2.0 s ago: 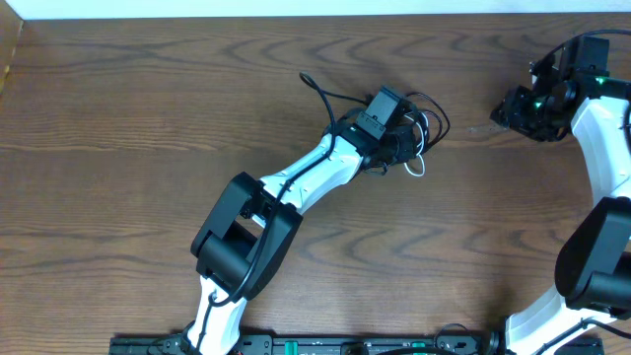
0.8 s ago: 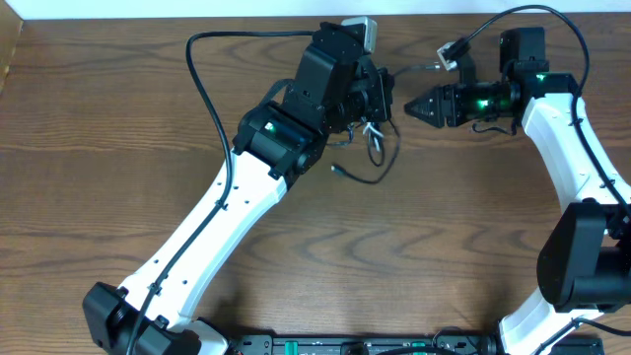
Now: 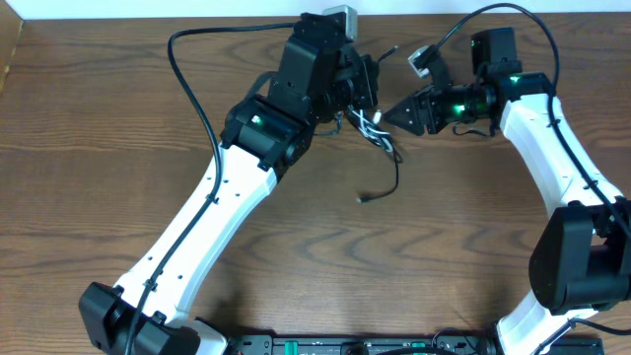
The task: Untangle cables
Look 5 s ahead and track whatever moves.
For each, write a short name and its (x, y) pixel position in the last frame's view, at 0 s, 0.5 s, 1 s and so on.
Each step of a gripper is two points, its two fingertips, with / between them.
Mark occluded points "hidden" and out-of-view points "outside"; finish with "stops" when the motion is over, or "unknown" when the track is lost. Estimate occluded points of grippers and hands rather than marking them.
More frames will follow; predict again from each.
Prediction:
white cable: (372, 128) (352, 124) (355, 123) (352, 122) (344, 118) (342, 117) (348, 115) (354, 115) (355, 128) (353, 151) (364, 154)
black cable: (380, 141) (362, 137) (364, 136) (361, 136) (353, 135) (352, 135) (365, 129) (386, 126) (413, 138) (420, 154) (425, 159)
robot's left gripper: (374, 66)/(376, 66) (362, 61)/(364, 61) (361, 61)/(363, 60) (356, 59)/(358, 58) (343, 53)/(345, 52) (342, 53)/(343, 51) (292, 66)/(294, 64) (228, 92)/(229, 91) (232, 94)/(233, 92) (253, 111)/(268, 105) (266, 117)/(303, 109)
robot's right gripper: (387, 116)/(400, 108) (382, 130)/(393, 119) (380, 137)/(390, 125) (372, 157)/(382, 145) (366, 148)/(375, 136) (364, 140)/(372, 131) (390, 128)/(390, 128) (467, 96)/(467, 96) (518, 106)/(518, 106) (511, 110)/(512, 110) (498, 106)/(525, 118)

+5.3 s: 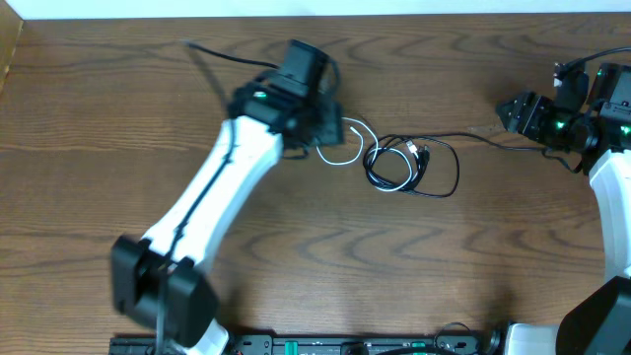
white cable: (371, 156) (376, 158) (375, 157) (374, 157) (373, 156) (367, 153) (351, 146) (335, 139) (328, 158) (331, 173) (331, 173)
black cable: (429, 162) (429, 162) (429, 162) (429, 162) (428, 162) (420, 157) (397, 142) (375, 128) (363, 145) (363, 161) (363, 161)
robot's left gripper: (320, 136)/(350, 135) (396, 168)/(418, 179) (400, 172)/(417, 182) (401, 178)/(413, 184) (405, 183)/(410, 186) (405, 162)/(406, 162) (393, 110)/(395, 110) (370, 85)/(372, 84) (352, 110)/(361, 106) (334, 143)/(353, 143) (333, 152)/(347, 150)
robot's right gripper: (497, 106)/(525, 118) (496, 108)/(524, 119) (496, 109)/(524, 121) (495, 109)/(524, 121) (495, 110)/(524, 121) (487, 110)/(516, 120) (461, 105)/(492, 112) (410, 108)/(440, 106) (400, 113)/(429, 111) (414, 110)/(446, 111) (414, 110)/(446, 111)

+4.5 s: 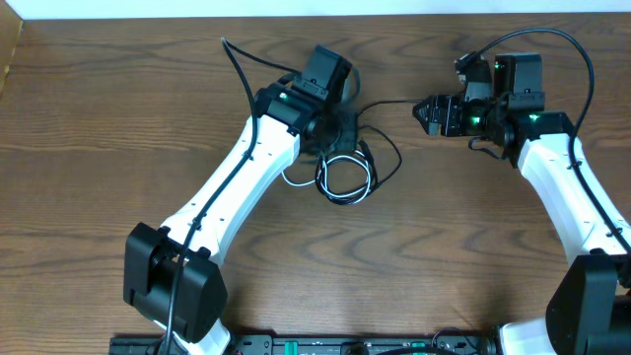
white cable: (331, 173) (331, 173) (331, 173) (330, 173) (330, 173) (329, 171) (344, 169) (353, 160) (343, 146) (333, 133) (329, 124)
black cable: (363, 161) (363, 161) (363, 161) (363, 161) (363, 161) (363, 159) (376, 151) (382, 138) (371, 126) (360, 113) (351, 108)
robot's left gripper: (334, 143)/(353, 143) (333, 152)/(347, 150) (351, 154)/(365, 150) (358, 167)/(372, 164) (365, 175)/(376, 173) (370, 174)/(373, 174) (372, 149)/(375, 148) (348, 106)/(351, 106) (351, 92)/(353, 91) (345, 78)/(346, 77) (348, 75)/(349, 74)
robot's right gripper: (414, 110)/(446, 111) (414, 110)/(446, 111) (416, 112)/(448, 113) (417, 114)/(449, 114) (418, 114)/(450, 114) (418, 114)/(450, 114) (416, 114)/(449, 115) (395, 116)/(427, 113) (356, 121)/(379, 112) (341, 100)/(361, 93) (327, 91)/(345, 88)

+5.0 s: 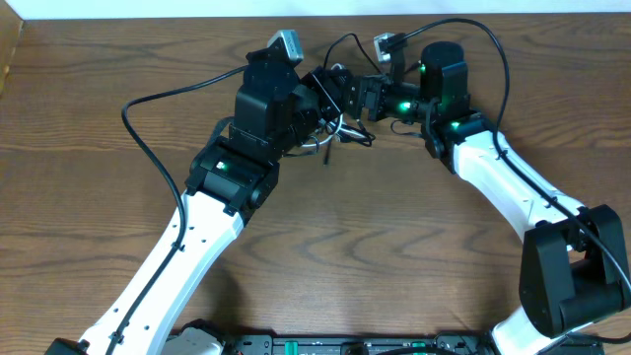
white cable: (329, 123) (325, 118) (329, 126) (351, 134) (371, 137) (379, 137) (375, 145) stops
black cable: (350, 108) (346, 106) (355, 110) (377, 117) (401, 120) (418, 122) (420, 130) stops
robot's left gripper: (348, 75)/(350, 74) (350, 75)/(351, 74) (348, 76)/(349, 75) (353, 80)/(354, 79) (286, 55)/(287, 54) (288, 89)/(289, 88) (330, 116)/(347, 113) (371, 144)/(388, 148) (375, 133)/(392, 139) (379, 135)/(398, 142) (377, 139)/(396, 145)
robot's right gripper: (326, 91)/(344, 88) (321, 87)/(338, 87) (326, 88)/(341, 87) (328, 95)/(350, 102) (388, 113)/(415, 124) (389, 132)/(409, 136) (396, 149)/(419, 153) stops

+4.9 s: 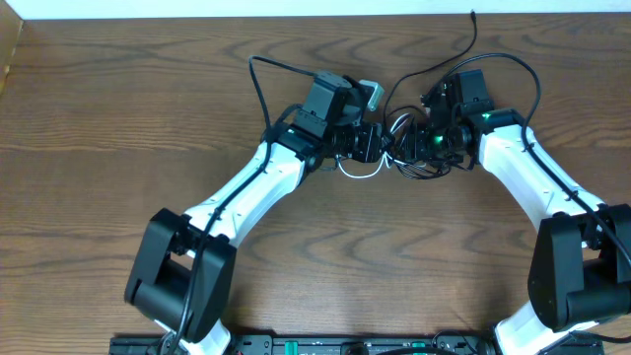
white cable: (377, 149) (378, 149) (361, 136) (357, 140) (346, 148) (334, 155) (336, 154) (337, 153) (338, 146) (340, 110) (326, 92)
black cable: (420, 132) (420, 132) (390, 127) (376, 131) (362, 137) (354, 142) (355, 140) (356, 139) (359, 137) (376, 127) (371, 141)
robot's left gripper: (376, 135)/(395, 141) (399, 145)/(400, 145) (376, 96)/(378, 97) (364, 95)/(366, 95) (357, 93)/(358, 93) (356, 95)/(358, 95) (355, 94)/(356, 94) (354, 94)/(356, 94) (352, 93)/(354, 92) (342, 74)/(343, 74) (254, 10)/(256, 9)
robot's right gripper: (396, 148)/(421, 151) (397, 148)/(422, 150) (405, 139)/(429, 142) (386, 124)/(408, 124) (395, 106)/(415, 106) (397, 129)/(420, 138) (385, 129)/(410, 144) (376, 136)/(392, 147) (373, 141)/(379, 145) (397, 145)/(397, 145) (432, 163)/(432, 163)

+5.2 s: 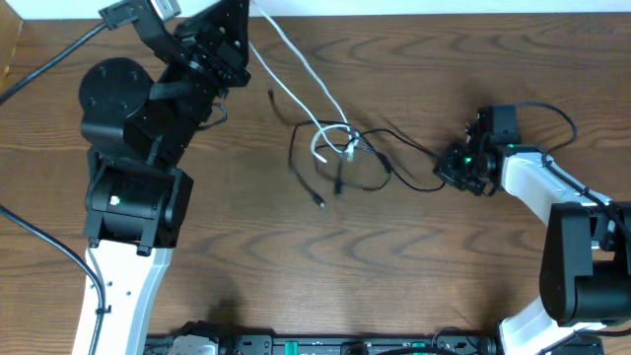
white cable: (311, 95) (296, 96) (264, 146) (152, 140) (261, 113) (240, 124) (267, 127) (265, 138) (277, 148) (276, 152) (298, 110)
black cable: (356, 161) (365, 153) (360, 178) (357, 186) (351, 180) stops
robot's left gripper: outside outside (70, 6)/(72, 4) (144, 20)/(147, 19) (217, 22)/(219, 22) (226, 1)/(227, 0) (249, 19)/(250, 18) (248, 44)/(249, 42) (252, 61)/(252, 59) (259, 70)/(259, 68) (253, 89)/(266, 56)
robot's right gripper: (438, 172)/(438, 172) (451, 180)/(451, 180) (472, 182)/(472, 182) (467, 182)/(471, 184) (399, 129)/(436, 125) (394, 100)/(430, 84) (333, 106)/(344, 70) (309, 100)/(315, 62) (271, 119)/(275, 83) (265, 102)/(265, 102) (319, 56)/(319, 56)

